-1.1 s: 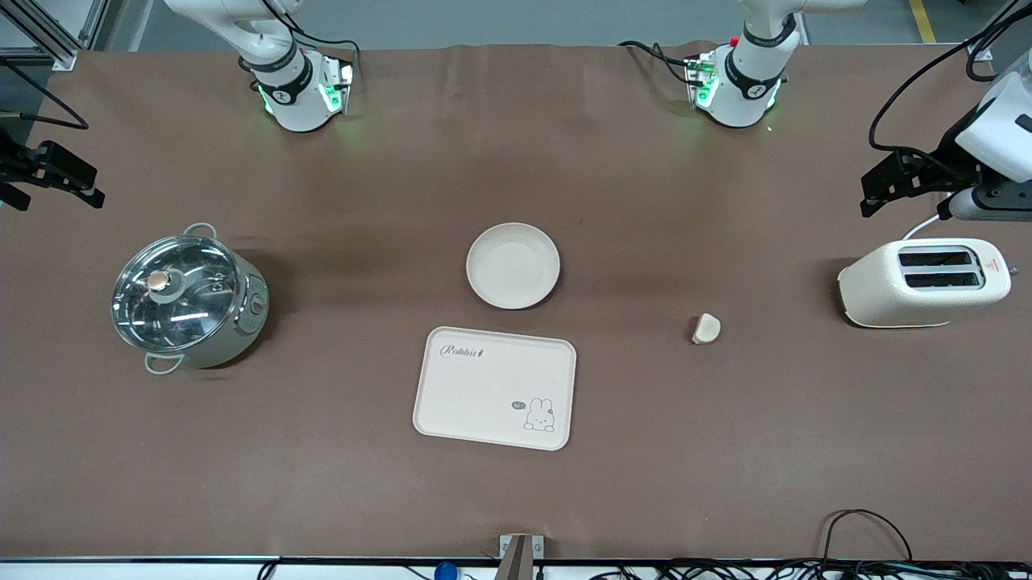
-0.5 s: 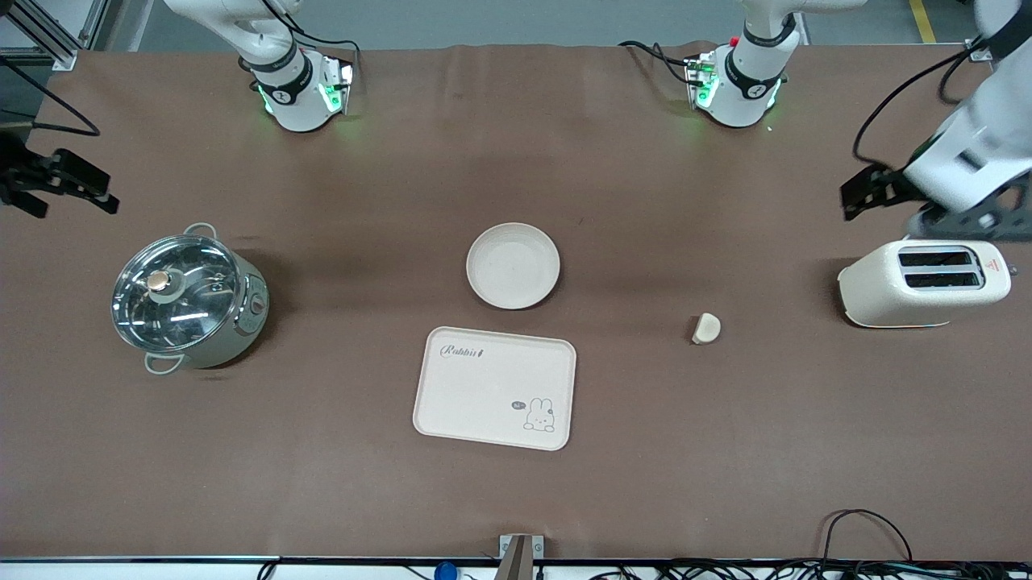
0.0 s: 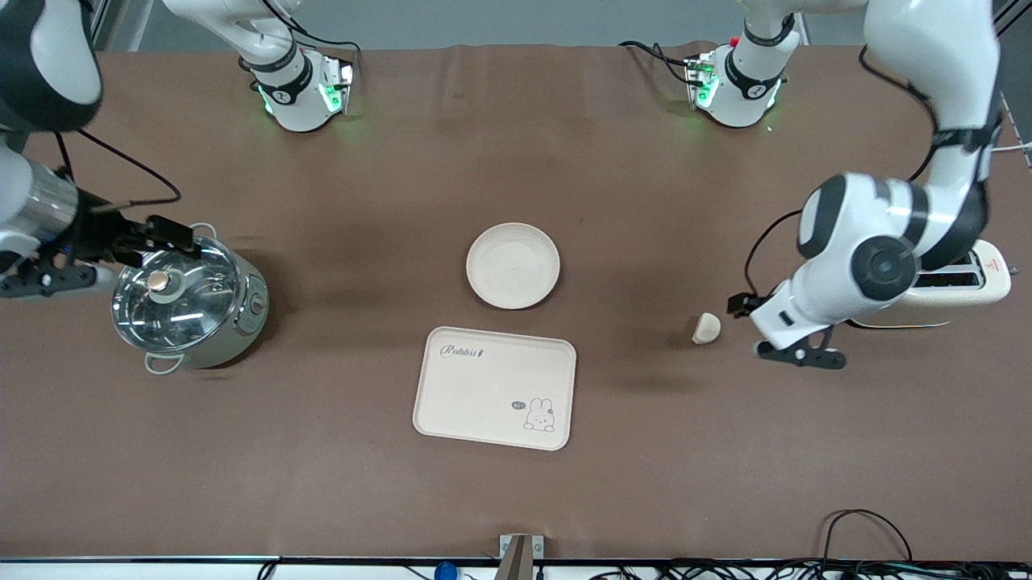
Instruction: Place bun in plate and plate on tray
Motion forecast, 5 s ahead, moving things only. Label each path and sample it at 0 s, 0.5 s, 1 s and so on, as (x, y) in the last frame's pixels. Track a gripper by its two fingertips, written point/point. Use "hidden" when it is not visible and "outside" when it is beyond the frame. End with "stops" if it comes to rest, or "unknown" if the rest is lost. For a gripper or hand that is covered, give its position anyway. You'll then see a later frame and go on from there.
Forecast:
small pale bun: (706, 329) (706, 329) (706, 329) hidden hidden hidden hidden hidden (503, 272) stops
robot's left gripper: (740, 313)/(790, 320) (690, 330)/(732, 337) (695, 327)/(717, 331) (664, 320)/(669, 320) (551, 282)/(555, 281) (528, 290)/(544, 285) (503, 284)/(542, 269) (495, 275)/(533, 260) (520, 294)/(563, 283) (699, 314)/(757, 310) (777, 228)/(848, 226)
robot's right gripper: (144, 262)/(198, 254) (217, 293)/(266, 284) (303, 289)/(350, 283) (375, 278)/(417, 276) (423, 264)/(461, 265) (430, 261)/(467, 263) (447, 259)/(478, 261) (456, 259)/(477, 261) (468, 260)/(476, 261) (473, 261)/(475, 262) (482, 261)/(484, 262)

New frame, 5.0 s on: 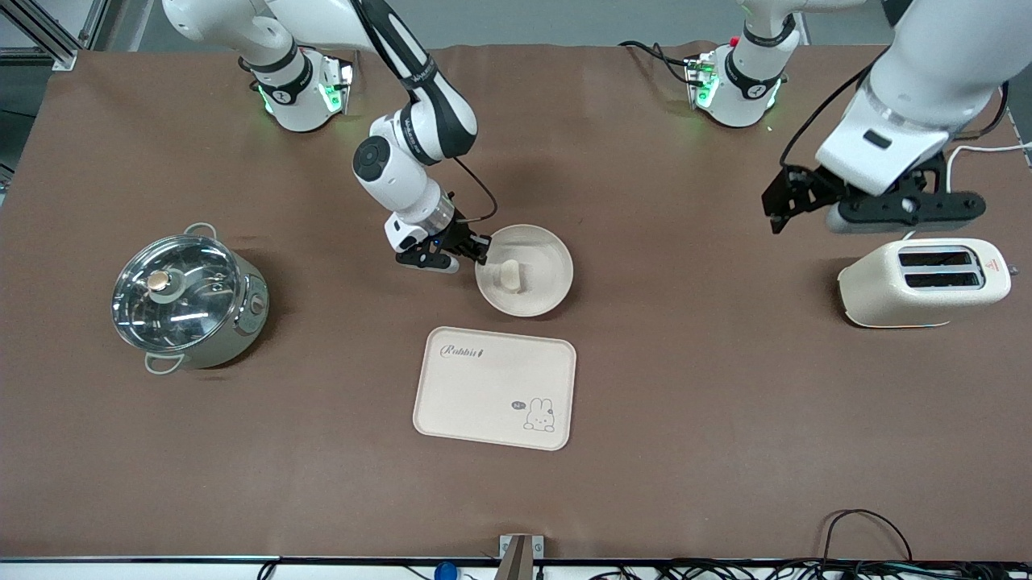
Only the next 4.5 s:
small pale bun: (510, 275) (506, 315) (474, 368) (469, 383) stops
round cream plate: (524, 271) (525, 309) (492, 361) (486, 376) stops
robot's left gripper: (777, 228)/(848, 226) (799, 226)/(871, 229) (866, 223)/(940, 229) (875, 224)/(950, 230) (881, 237)/(959, 244) stops
robot's right gripper: (482, 261)/(484, 262) (480, 298)/(483, 299) (444, 359)/(446, 359) (445, 363)/(447, 363) (448, 367)/(450, 367) (449, 371)/(451, 371) (438, 375)/(458, 377) (428, 370)/(461, 373) (357, 360)/(395, 360) (173, 301)/(222, 300)

